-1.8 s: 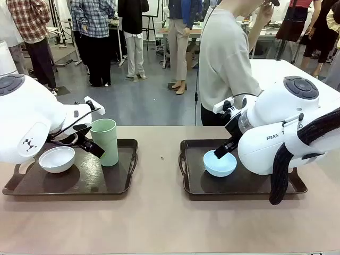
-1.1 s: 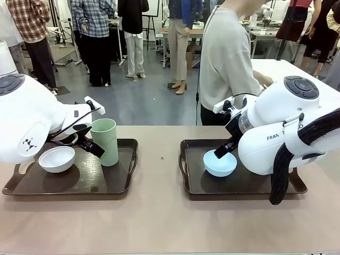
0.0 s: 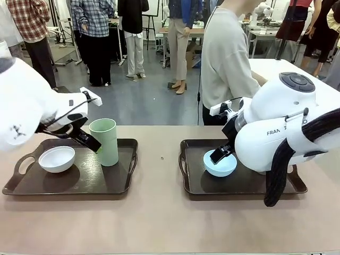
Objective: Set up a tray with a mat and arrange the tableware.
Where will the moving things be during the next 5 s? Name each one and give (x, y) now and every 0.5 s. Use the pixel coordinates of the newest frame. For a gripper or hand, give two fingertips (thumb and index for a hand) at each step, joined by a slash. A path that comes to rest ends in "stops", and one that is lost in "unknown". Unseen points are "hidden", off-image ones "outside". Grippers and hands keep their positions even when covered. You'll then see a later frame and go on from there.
light teal cloth mat: hidden hidden hidden (277, 83) (269, 83) (253, 85) (223, 85) (181, 84) (147, 84) (120, 87) (108, 97)
hand on the left: outside outside outside (283, 81)/(287, 86) (267, 80)/(271, 85) (241, 78)/(243, 83) (208, 75)/(208, 80) (168, 71)/(165, 77) (138, 70)/(133, 75) (115, 73)/(110, 76) (99, 82)/(95, 84)
hand on the right: outside (270, 74)/(277, 74) (270, 74)/(278, 73) (271, 73)/(279, 73) (266, 74)/(274, 74) (258, 76)/(264, 78) (237, 78)/(241, 82) (197, 80)/(200, 85) (162, 83)/(163, 89) (133, 89)/(134, 94) (124, 98)/(125, 104)
robot's left gripper: (98, 151)/(79, 140) (74, 174)/(54, 162) (68, 184)/(48, 174) (52, 168)/(35, 164) outside outside outside outside stops
robot's right gripper: (232, 152)/(213, 162) (273, 165)/(244, 172) (293, 173)/(261, 180) (295, 160)/(268, 156) (338, 156)/(324, 136) outside outside outside stops

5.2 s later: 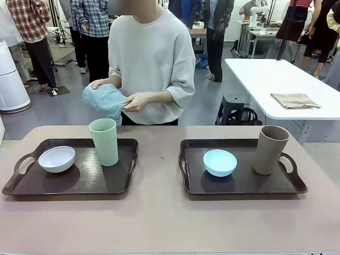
light teal cloth mat: (105, 100) (91, 103) (84, 104) (81, 105) (84, 104) (91, 103) (94, 101) (79, 101) (86, 99) (91, 107) (90, 109)
hand on the left: (94, 87)/(89, 88) (75, 90)/(68, 92) (66, 91)/(57, 94) (62, 92)/(52, 95) (66, 91)/(56, 94) (74, 89)/(64, 91) (80, 83)/(69, 86) (77, 80)/(66, 82) (87, 79)/(82, 83) (99, 81)/(96, 88) (97, 81)/(93, 85)
hand on the right: (122, 103)/(124, 108) (113, 104)/(116, 109) (108, 101)/(112, 106) (105, 100)/(109, 105) (109, 100)/(112, 105) (116, 99)/(119, 106) (120, 99)/(121, 106) (108, 91)/(105, 97) (95, 82)/(92, 93) (98, 81)/(104, 92) (99, 80)/(95, 89)
robot's right gripper: outside outside outside outside outside outside outside (284, 125)/(272, 123) (234, 116)/(221, 129) (227, 112)/(213, 127) (221, 110)/(210, 125)

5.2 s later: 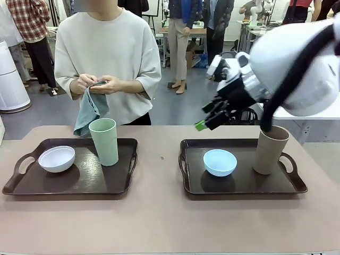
light teal cloth mat: (90, 110) (92, 109) (94, 109) (95, 105) (88, 97) (86, 91) (87, 88) (92, 92) (91, 86) (89, 90) (98, 98)
hand on the left: (96, 80)/(92, 84) (95, 80)/(93, 84) (95, 79)/(94, 84) (89, 75)/(89, 77) (66, 50)/(64, 46) (64, 38)/(64, 29) (70, 33)/(72, 19) (81, 38)/(83, 25) (79, 43)/(82, 33) (67, 51)/(68, 47) (83, 61)/(83, 61)
hand on the right: (99, 79)/(91, 88) (101, 82)/(93, 89) (103, 85)/(95, 90) (106, 90)/(100, 94) (119, 99)/(119, 103) (118, 99)/(118, 104) (109, 88)/(109, 95) (93, 57)/(91, 64) (92, 58)/(95, 63) (100, 57)/(102, 62) (100, 62)/(100, 66)
robot's left gripper: outside (14, 128)/outside (26, 128)/(3, 126) (36, 126)/(13, 125) (35, 129)/(13, 127) (33, 137)/(9, 136) (35, 144)/(11, 143) (42, 150)/(18, 148) (48, 155)/(25, 153) (52, 159)/(30, 158) (56, 158)/(34, 158)
robot's right gripper: (203, 112)/(196, 128) (165, 119)/(165, 133) (137, 126)/(136, 139) (135, 124)/(130, 137) (132, 126)/(128, 139) (128, 130)/(122, 141) (116, 138)/(113, 149) (112, 142)/(108, 153) (108, 147)/(104, 158) (106, 148)/(102, 160) (106, 148)/(102, 160)

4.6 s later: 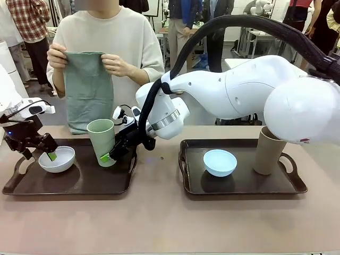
white bowl: (57, 159) (57, 159) (57, 159) (58, 157) (54, 148) (35, 124) (26, 112) (22, 107) stops
tall green cup: (103, 142) (103, 142) (102, 142) (101, 142) (103, 127) (104, 102) (100, 96) stops
light teal cloth mat: (89, 92) (100, 100) (103, 103) (100, 104) (97, 101) (88, 87) (88, 78) (88, 96) (78, 125) (70, 151) (68, 176)
hand on the left: (65, 53)/(66, 50) (87, 63)/(87, 64) (96, 69)/(94, 74) (95, 71)/(92, 76) (79, 70)/(74, 73) (38, 55)/(31, 53) (33, 40)/(29, 39) (26, 64)/(20, 65) (17, 109)/(8, 112) (9, 139)/(3, 144) (6, 165)/(1, 171)
hand on the right: (101, 56)/(103, 61) (100, 63)/(100, 67) (98, 69)/(98, 73) (95, 72)/(96, 77) (107, 71)/(108, 75) (132, 55)/(133, 59) outside (141, 106)/(142, 110) (135, 122)/(133, 129) (125, 150)/(127, 163) (119, 168)/(126, 182)
robot's left gripper: (53, 160)/(31, 158) (54, 159)/(37, 159) (51, 159)/(45, 159) (50, 159)/(46, 159) (48, 158)/(47, 158) (26, 130)/(24, 130) (6, 109)/(5, 109) stops
robot's right gripper: (106, 148)/(102, 160) (104, 151)/(101, 159) (102, 154)/(100, 158) (100, 156)/(100, 157) (106, 145)/(102, 155) (109, 112)/(105, 124) (104, 106)/(99, 119) stops

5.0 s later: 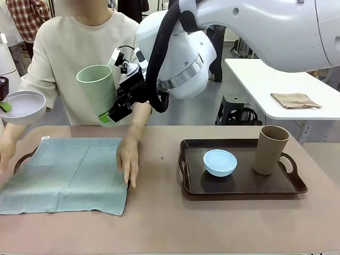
white bowl: (22, 107) (22, 107) (22, 107) (22, 107) (27, 114) (40, 130) (47, 135) (50, 138) (59, 147) (64, 152) (68, 156)
tall green cup: (99, 95) (99, 95) (99, 95) (99, 95) (99, 101) (101, 115) (104, 124) (106, 129) (105, 136) (104, 140) (104, 143)
hand on the left: (6, 165)/(1, 171) (29, 148)/(24, 151) (54, 132)/(48, 135) (82, 127)/(78, 130) (97, 125)/(93, 128) (91, 125)/(88, 130) (93, 126)/(90, 131) outside outside outside (223, 122)/(227, 126)
hand on the right: (119, 168)/(126, 182) (130, 148)/(134, 157) (142, 131)/(144, 136) (158, 127)/(161, 131) (168, 124)/(170, 128) (166, 123)/(168, 128) (165, 124)/(168, 128) outside outside outside outside
robot's left gripper: (7, 110)/(6, 110) (7, 110)/(6, 110) (7, 110)/(6, 110) (7, 110)/(6, 110) (9, 112)/(7, 112) (28, 133)/(27, 133) (37, 139)/(36, 139) (37, 140)/(36, 140) (47, 149)/(46, 150) (56, 157)/(55, 157) (59, 158)/(58, 158)
robot's right gripper: (106, 107)/(101, 120) (106, 107)/(101, 120) (106, 107)/(101, 120) (106, 107)/(101, 120) (106, 109)/(101, 123) (103, 127)/(99, 138) (108, 135)/(103, 146) (108, 138)/(104, 149) (105, 146)/(103, 157) (103, 153)/(101, 164) (103, 153)/(102, 163)

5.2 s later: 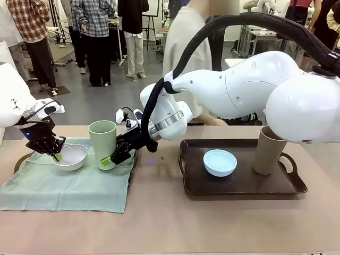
beige cloth mat: hidden hidden (295, 101) (295, 101) (294, 101) (285, 101) (276, 101) (266, 98) (254, 96) (232, 101) (219, 104)
hand on the left: (223, 122)/(227, 126) (257, 114)/(256, 120) (276, 102)/(274, 108) (293, 103)/(294, 108) (299, 103)/(302, 106) (288, 103)/(290, 106) (277, 103)/(279, 107) outside outside (217, 89)/(215, 96) (200, 95)/(199, 100)
hand on the right: outside outside outside (274, 92)/(283, 92) (280, 91)/(289, 92) (274, 90)/(283, 93) (276, 92)/(280, 95) outside outside outside (232, 92)/(239, 93)
robot's left gripper: (61, 159)/(56, 159) (66, 156)/(48, 157) (60, 150)/(43, 150) (51, 128)/(28, 125) (55, 112)/(31, 107) (81, 108)/(56, 101) (81, 108)/(57, 101) (81, 108)/(57, 101) (81, 108)/(57, 101) (78, 117)/(53, 112) (73, 127)/(45, 125)
robot's right gripper: (104, 152)/(102, 164) (107, 153)/(104, 165) (117, 152)/(111, 164) (132, 139)/(122, 152) (160, 144)/(140, 154) (187, 137)/(156, 136) (187, 137)/(156, 135) (187, 137)/(156, 135) (187, 137)/(156, 135) (237, 122)/(207, 123) (302, 129)/(267, 129)

